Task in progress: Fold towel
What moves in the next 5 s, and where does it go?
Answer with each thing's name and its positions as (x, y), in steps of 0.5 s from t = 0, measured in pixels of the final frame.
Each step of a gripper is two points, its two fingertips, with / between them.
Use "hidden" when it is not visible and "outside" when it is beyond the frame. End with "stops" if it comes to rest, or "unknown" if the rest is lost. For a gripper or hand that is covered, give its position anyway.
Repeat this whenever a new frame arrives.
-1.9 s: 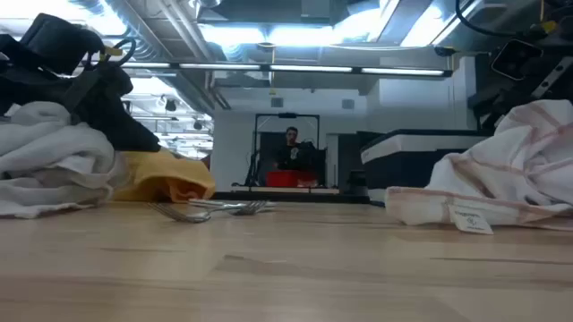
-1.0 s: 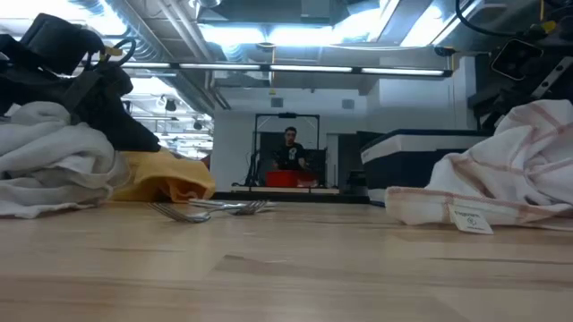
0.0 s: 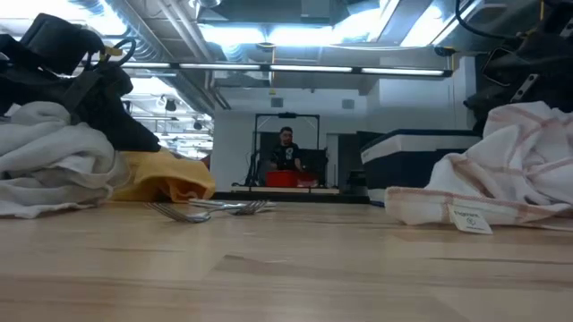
yellow towel: (154, 176) (154, 176) (154, 176) (154, 176) (154, 175) (154, 174) (154, 174) (155, 176) (157, 177) (160, 178) (176, 170)
robot's left gripper: (157, 155)/(154, 148) (157, 155)/(154, 148) (164, 143)/(164, 131) (172, 122)/(175, 104) (177, 16)/outside (198, 15)/(196, 1) (181, 107)/(180, 106) (166, 151)/(163, 155) (166, 170)/(162, 179) (168, 172)/(167, 176) (186, 158)/(187, 158)
robot's right gripper: (488, 75)/(466, 111) (488, 75)/(466, 111) (474, 81)/(456, 115) (452, 84)/(441, 114) (449, 76)/(441, 110) (443, 72)/(438, 106) (443, 72)/(438, 106) (443, 72)/(438, 105) (440, 73)/(436, 107) (440, 74)/(435, 107) (443, 48)/(433, 82)

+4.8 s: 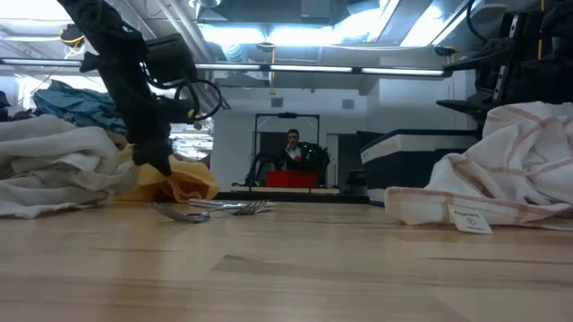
yellow towel: (161, 178) (198, 157) (234, 137) (273, 121) (281, 118) (278, 118) (261, 180) stops
robot's left gripper: (171, 173)/(171, 173) (226, 98)/(226, 98) (263, 9)/(263, 9) outside outside outside outside outside (271, 87)/(273, 85) (268, 167)/(253, 177) (266, 178)/(253, 189)
robot's right gripper: (440, 73)/(435, 106) (448, 23)/(434, 56) outside/(418, 9) outside (348, 30)/(346, 52) (348, 55)/(351, 69) (350, 91)/(351, 109) (350, 110)/(352, 129) stops

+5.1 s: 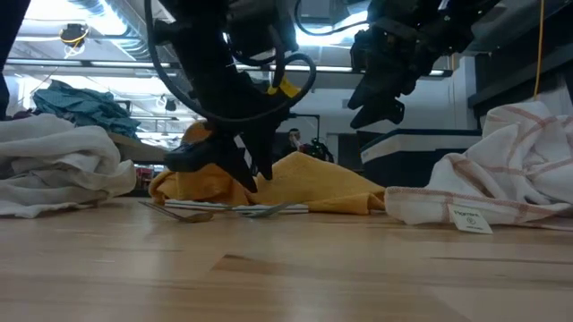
robot's left gripper: (266, 178)/(253, 189) (275, 175)/(264, 186) (262, 184)/(249, 195) (270, 190)/(259, 203) (269, 194)/(269, 195) (270, 190)/(270, 190) (270, 191)/(270, 191) (271, 191)/(271, 191) (269, 188)/(272, 195) (270, 198)/(269, 211) (268, 207)/(267, 218)
robot's right gripper: (349, 109)/(351, 128) (337, 95)/(339, 116) stops

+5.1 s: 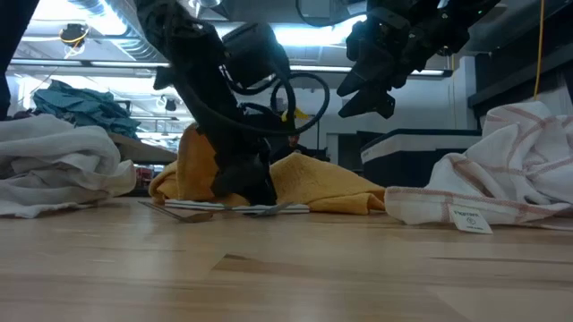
yellow towel: (261, 181) (261, 182) (264, 174) (268, 159) (274, 142) (273, 128) (269, 117) (264, 106) (260, 112) (255, 120) (251, 115)
robot's left gripper: (267, 207)/(266, 216) (264, 209)/(264, 209) (268, 127)/(268, 127) (259, 55)/(259, 55) (274, 8)/(274, 8) outside outside outside outside outside outside
robot's right gripper: (337, 96)/(339, 116) (337, 96)/(339, 116) (329, 86)/(331, 107) (306, 47)/(308, 72) (296, 8)/(298, 35) (303, 38)/(311, 58) (336, 108)/(347, 118) (339, 119)/(350, 129) (346, 125)/(356, 134) (348, 128)/(357, 135) (347, 126)/(348, 127)

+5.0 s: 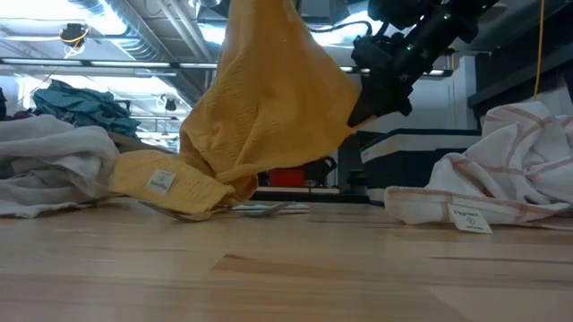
yellow towel: (251, 115) (234, 104) (233, 87) (234, 88) (243, 88) (254, 89) (244, 89) (240, 91) (254, 94) (245, 100) (239, 102)
robot's right gripper: (347, 126)/(348, 127) (325, 17)/(325, 18) outside outside outside outside outside outside outside outside outside

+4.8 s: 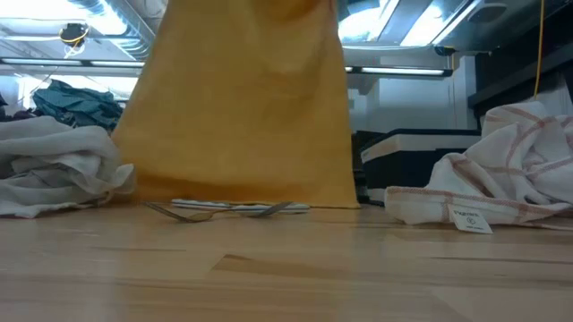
yellow towel: (240, 103) (237, 101) (234, 99) (237, 90) (250, 87) (252, 101) (253, 114) (259, 122) (264, 129) (261, 133) (258, 138)
robot's left gripper: outside outside outside outside outside outside outside outside (208, 19)/(208, 19) (186, 27)/(186, 27) (159, 28)/(159, 28)
robot's right gripper: outside outside outside outside outside outside outside (334, 20)/(334, 20) (345, 47)/(345, 47) (344, 45)/(344, 45) (360, 63)/(360, 63)

